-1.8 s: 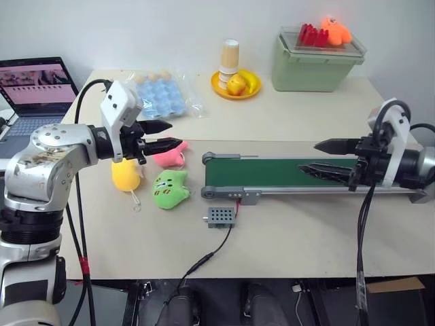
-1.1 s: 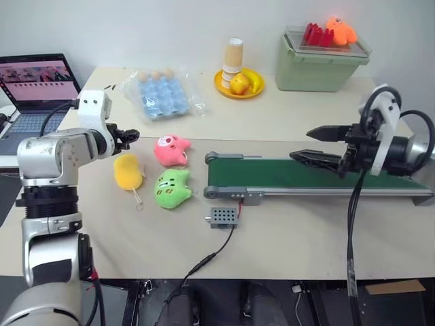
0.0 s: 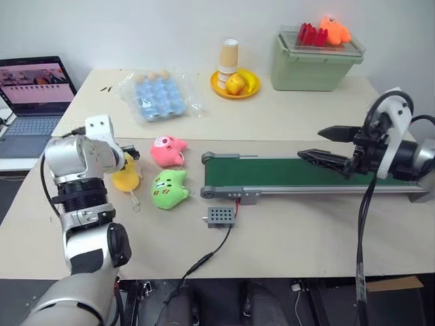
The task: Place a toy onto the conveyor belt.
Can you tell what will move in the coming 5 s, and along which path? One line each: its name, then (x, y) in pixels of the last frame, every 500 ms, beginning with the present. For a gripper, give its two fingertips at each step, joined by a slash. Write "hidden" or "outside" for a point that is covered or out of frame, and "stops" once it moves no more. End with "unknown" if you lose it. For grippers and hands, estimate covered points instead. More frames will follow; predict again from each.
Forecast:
yellow plush toy: (126, 173) (133, 114) (139, 56) (208, 72) (223, 106) (223, 114) (221, 116) (221, 116) (226, 118) (231, 118) (234, 120)
left gripper: (112, 156)/(138, 157) (122, 98)/(140, 94) (133, 39)/(141, 31) (209, 52)/(217, 45) (226, 88)/(233, 83) (225, 98)/(231, 93) (221, 100)/(227, 95) (221, 100)/(226, 95) (226, 102)/(232, 98) (232, 104)/(238, 100) (236, 105)/(242, 101)
right gripper: (317, 133)/(297, 153) (315, 130)/(295, 147) (313, 126)/(294, 141) (247, 116)/(236, 118) (240, 116)/(232, 117) (236, 122)/(227, 124) (239, 126)/(232, 127) (242, 125)/(236, 125) (238, 128)/(229, 129) (233, 132)/(222, 134) (235, 132)/(226, 133)

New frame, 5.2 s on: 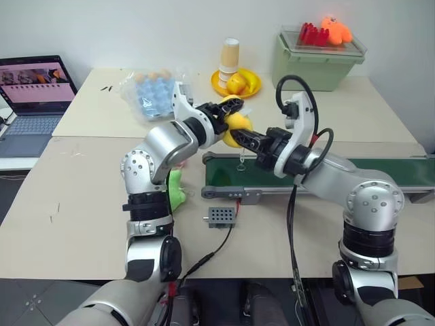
yellow plush toy: (235, 121) (240, 122) (247, 131) (242, 152) (236, 161) (238, 165) (265, 165) (307, 166) (353, 167) (390, 166) (418, 166)
left gripper: (237, 105)/(243, 101) (219, 95)/(232, 86) (199, 95)/(208, 100) (186, 128)/(197, 155) (181, 141)/(189, 169) (187, 151)/(192, 181) (184, 141)/(192, 168) (184, 149)/(190, 177) (167, 165)/(173, 190) (175, 176)/(180, 199) (176, 173)/(182, 195)
right gripper: (237, 131)/(230, 132) (244, 132)/(237, 133) (254, 140)/(248, 144) (254, 158)/(251, 165) (248, 159)/(247, 170) (249, 164)/(249, 175) (259, 145)/(257, 181) (279, 132)/(271, 169) (295, 114)/(282, 151) (305, 107)/(290, 144) (298, 118)/(287, 155)

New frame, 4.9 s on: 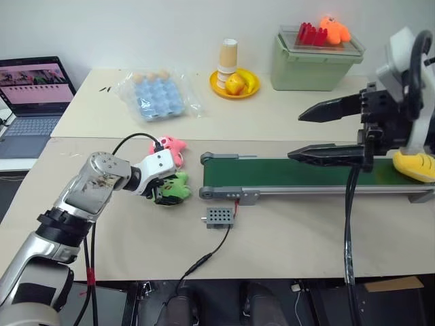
green plush toy: (171, 188) (169, 167) (186, 145) (217, 153) (232, 163) (260, 165) (302, 166) (344, 166) (382, 166) (418, 165) hidden
pink plush toy: (169, 151) (169, 151) (169, 151) (169, 151) (169, 151) (169, 151) (169, 151) (169, 151) (167, 149) (202, 135) (230, 156)
left gripper: (177, 177)/(183, 200) (172, 158)/(179, 172) (190, 136)/(197, 148) (222, 145)/(227, 158) (241, 153)/(241, 174) (249, 128)/(252, 157) (205, 129)/(216, 151) (166, 135)/(184, 149) (163, 140)/(172, 146) (197, 123)/(204, 131) (229, 143)/(233, 154)
right gripper: (298, 118)/(287, 155) (297, 119)/(286, 154) (300, 122)/(287, 156) (307, 123)/(290, 157) (314, 121)/(294, 155) (312, 120)/(293, 153) (304, 116)/(288, 150) (299, 113)/(283, 147) (301, 112)/(285, 148) (303, 111)/(285, 145) (309, 117)/(289, 151)

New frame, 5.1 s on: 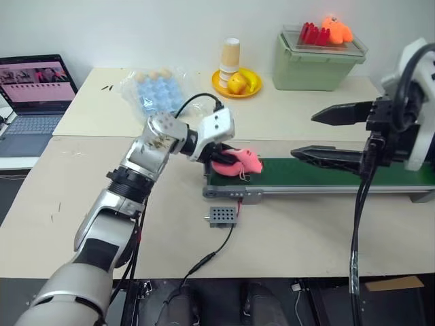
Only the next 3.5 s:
pink plush toy: (235, 162) (247, 167) (279, 163) (317, 162) (359, 163) (396, 164) (419, 164) hidden
left gripper: (235, 149)/(238, 160) (247, 151)/(247, 179) (252, 115)/(261, 145) (217, 113)/(226, 143) (186, 131)/(200, 160) (182, 116)/(200, 145) (182, 113)/(200, 141) (181, 107)/(199, 135)
right gripper: (311, 119)/(290, 152) (319, 119)/(297, 153) (319, 118)/(297, 152) (313, 132)/(292, 164) (311, 137)/(294, 163) (313, 132)/(292, 156) (314, 127)/(294, 151) (316, 120)/(295, 142)

